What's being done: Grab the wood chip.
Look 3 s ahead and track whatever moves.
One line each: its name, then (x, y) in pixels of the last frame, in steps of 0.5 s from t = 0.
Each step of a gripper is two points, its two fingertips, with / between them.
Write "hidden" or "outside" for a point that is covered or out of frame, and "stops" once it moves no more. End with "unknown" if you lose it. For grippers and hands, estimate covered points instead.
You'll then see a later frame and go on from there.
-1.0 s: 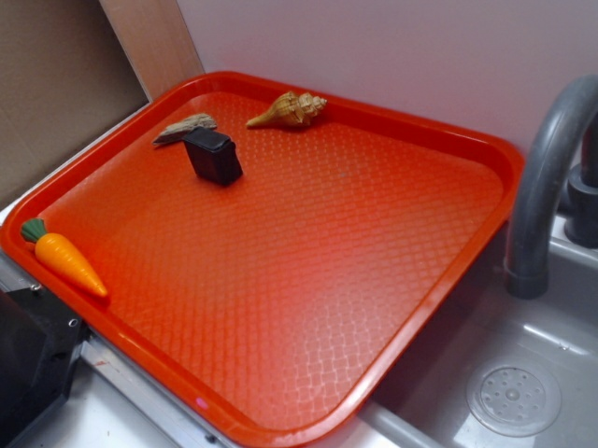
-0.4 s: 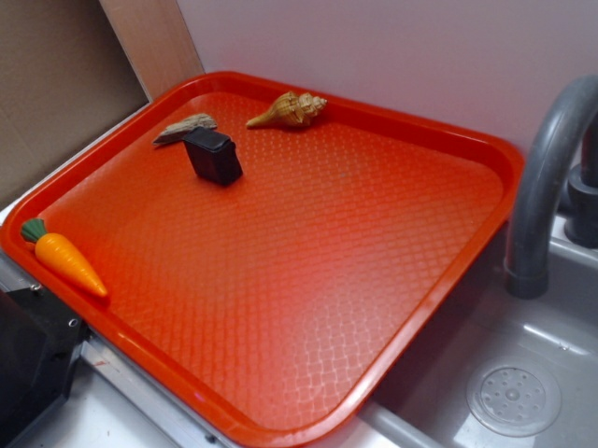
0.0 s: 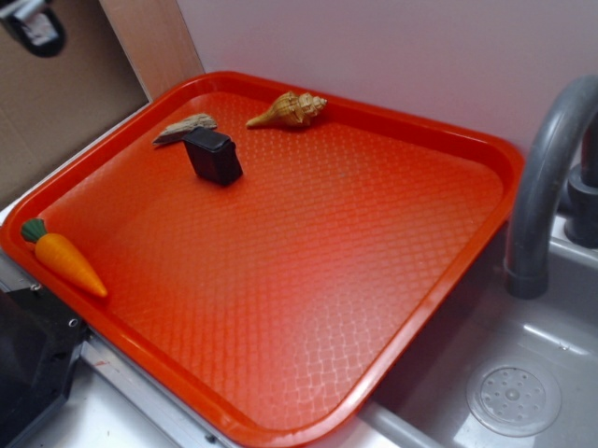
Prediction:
wood chip: (185, 129) (185, 129) (185, 129) (185, 129) (184, 129) (182, 130) (159, 106)
robot's right gripper: (40, 42)/(59, 48) (89, 50)/(118, 61) (137, 66)/(168, 84) (175, 111)/(202, 130) (184, 117)/(203, 135) (185, 124)/(197, 136) (169, 115)/(184, 127)

